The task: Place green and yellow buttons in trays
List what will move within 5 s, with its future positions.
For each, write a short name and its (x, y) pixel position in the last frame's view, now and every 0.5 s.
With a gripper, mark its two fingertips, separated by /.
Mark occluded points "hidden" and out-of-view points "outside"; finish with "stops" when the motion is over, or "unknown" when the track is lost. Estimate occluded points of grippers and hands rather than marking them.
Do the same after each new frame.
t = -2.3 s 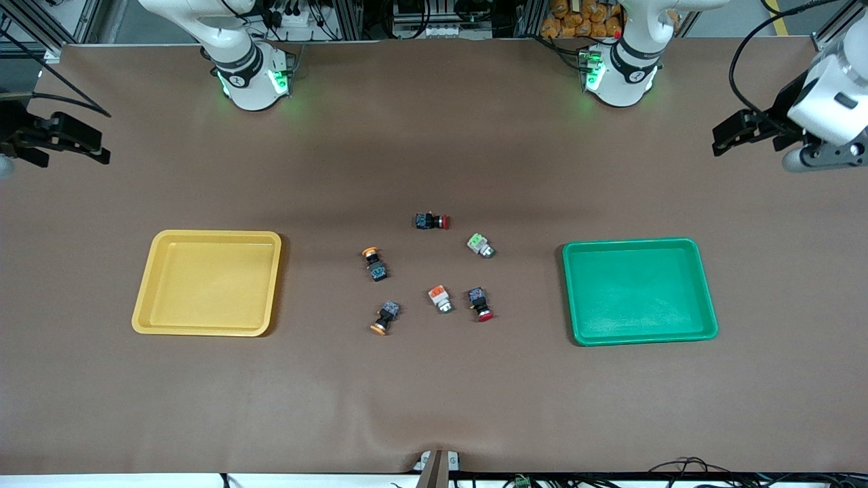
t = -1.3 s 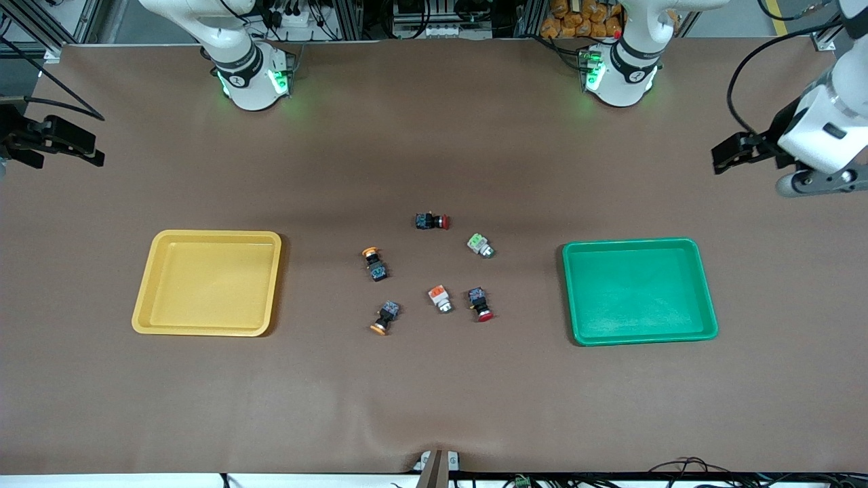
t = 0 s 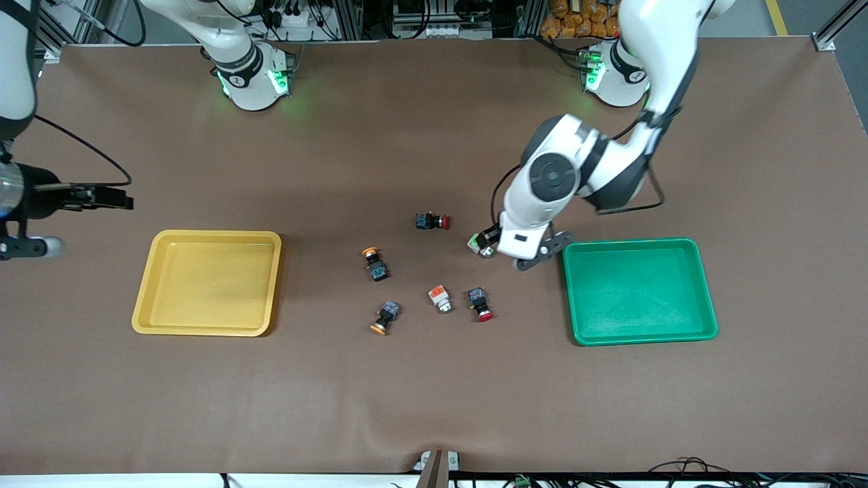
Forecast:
green and white button: (480, 245) hidden hidden hidden hidden hidden hidden hidden hidden (662, 301) (662, 301)
yellow-capped black button: (374, 263) (374, 263) (374, 263) (374, 263) (374, 263) (374, 263) (374, 263) (342, 265) (281, 274) (223, 278) (194, 279)
robot's left gripper: (488, 244)/(521, 225) (473, 255)/(500, 234) (472, 257)/(498, 235) (473, 253)/(489, 240) (486, 264)/(499, 255) (573, 288)/(588, 281) (635, 298)/(652, 292) (658, 300)/(676, 296) (635, 306)/(673, 299) (588, 303)/(627, 296) (519, 292)/(559, 284)
robot's right gripper: (85, 206)/(132, 204) (175, 242)/(214, 242) (256, 250)/(293, 254) (318, 254)/(354, 256) (344, 264)/(378, 265) (356, 264)/(390, 264) (371, 264)/(389, 264) (342, 262)/(359, 263) (273, 273)/(290, 275) (215, 277)/(232, 280) (184, 278)/(200, 279)

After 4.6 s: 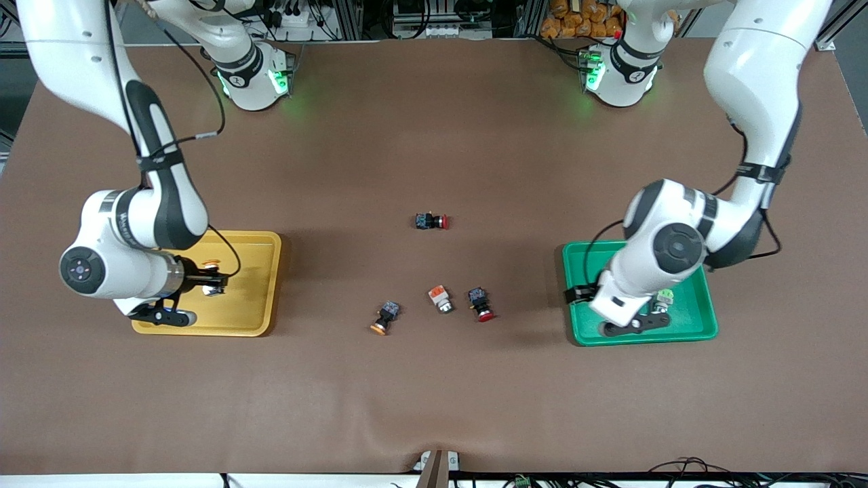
yellow-capped black button: (212, 278) (190, 279) (193, 280) (195, 281) (195, 281) hidden hidden hidden hidden hidden hidden
robot's left gripper: (574, 302)/(613, 295) (519, 293)/(558, 285) (499, 285)/(538, 278) (479, 279)/(519, 274) (451, 267)/(491, 261) (446, 274)/(484, 268) (433, 288)/(468, 276) (426, 296)/(460, 282) (427, 301)/(456, 283) (426, 303)/(453, 285) (432, 301)/(445, 292)
robot's right gripper: (207, 276)/(224, 279) (183, 279)/(199, 280) (178, 280)/(209, 281) (168, 285)/(201, 287) (171, 287)/(205, 287) (196, 282)/(231, 284) (221, 280)/(255, 286) (251, 275)/(286, 285) (268, 277)/(300, 289) (292, 279)/(324, 293) (301, 279)/(332, 295)

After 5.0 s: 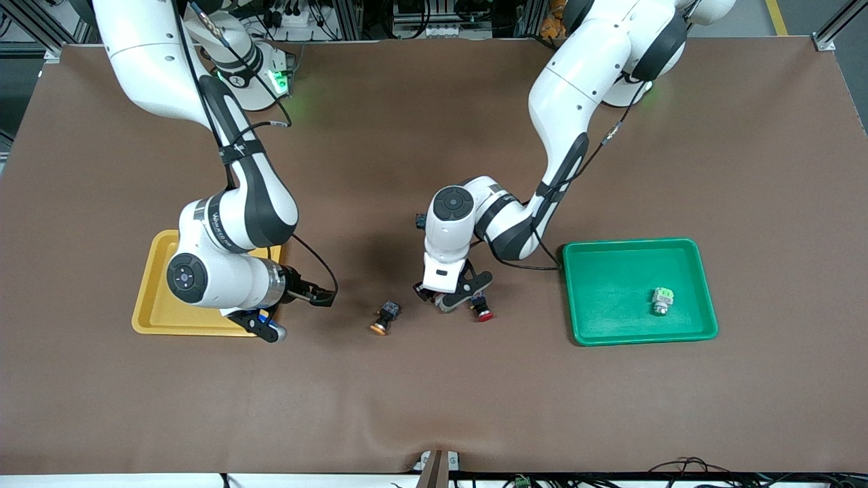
white and orange button: (441, 298) hidden hidden hidden hidden (609, 287) stops
yellow-capped black button: (385, 319) (385, 319) (380, 320) (376, 321) (346, 317) (293, 307) (254, 298) (235, 293) stops
robot's left gripper: (432, 300)/(445, 292) (460, 311)/(475, 302) (560, 313)/(576, 305) (597, 293)/(611, 286) (609, 304)/(639, 286) (669, 301)/(712, 283) (702, 261)/(753, 249) (727, 196)/(785, 191) (724, 160)/(782, 156) stops
robot's right gripper: (301, 279)/(333, 295) (317, 290)/(349, 304) (364, 300)/(392, 316) (384, 304)/(400, 313) (357, 304)/(370, 310) (274, 289)/(289, 293) (223, 283)/(243, 284) (234, 303)/(270, 300) (199, 326)/(239, 321) (129, 288)/(174, 281) (79, 201)/(130, 204)

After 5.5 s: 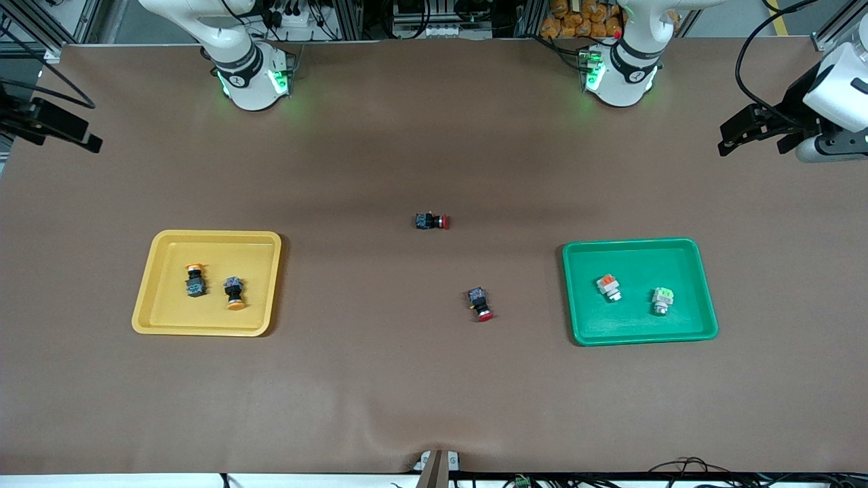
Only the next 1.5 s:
robot's left gripper: (722, 154)/(777, 150) (724, 150)/(779, 147) (735, 140)/(793, 137) (740, 136)/(798, 133)
robot's right gripper: (49, 141)/(100, 147) (70, 146)/(122, 152) (69, 146)/(122, 152) (65, 151)/(120, 150)

